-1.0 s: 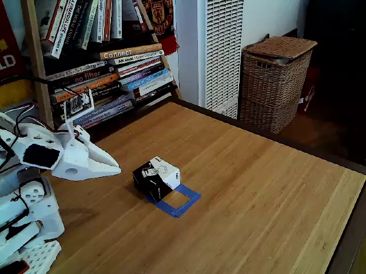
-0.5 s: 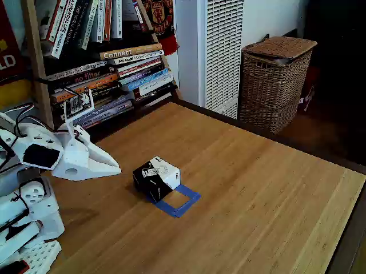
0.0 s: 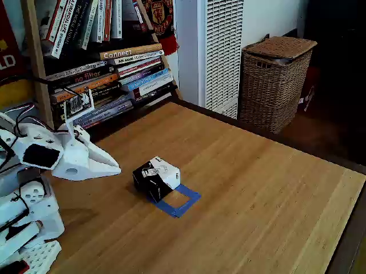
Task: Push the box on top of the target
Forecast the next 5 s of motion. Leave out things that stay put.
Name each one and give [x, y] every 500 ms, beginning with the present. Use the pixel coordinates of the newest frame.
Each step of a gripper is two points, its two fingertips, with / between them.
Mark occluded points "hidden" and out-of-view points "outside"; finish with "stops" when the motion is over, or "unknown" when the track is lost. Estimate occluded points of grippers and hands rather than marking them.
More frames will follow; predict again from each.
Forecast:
black and white box: [157, 179] [157, 179] [157, 179] [157, 179] [157, 179] [157, 179] [157, 179] [157, 179] [157, 179] [160, 181] [163, 183]
gripper: [121, 167]/[121, 167] [121, 167]/[121, 167] [121, 169]/[121, 169] [122, 165]/[122, 165] [120, 128]/[120, 128] [125, 132]/[125, 132] [141, 157]/[141, 157] [140, 164]/[140, 164] [138, 174]/[138, 174] [142, 178]/[142, 178] [152, 173]/[152, 173]

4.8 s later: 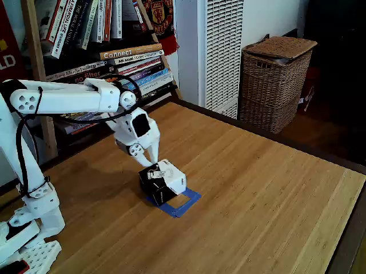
black and white box: [162, 182] [164, 184] [166, 186] [169, 189] [171, 190] stops
gripper: [149, 174]/[149, 174] [152, 176]/[152, 176] [149, 182]/[149, 182] [153, 184]/[153, 184] [151, 187]/[151, 187] [144, 173]/[144, 173] [144, 146]/[144, 146] [135, 153]/[135, 153] [135, 153]/[135, 153] [132, 158]/[132, 158] [118, 164]/[118, 164]

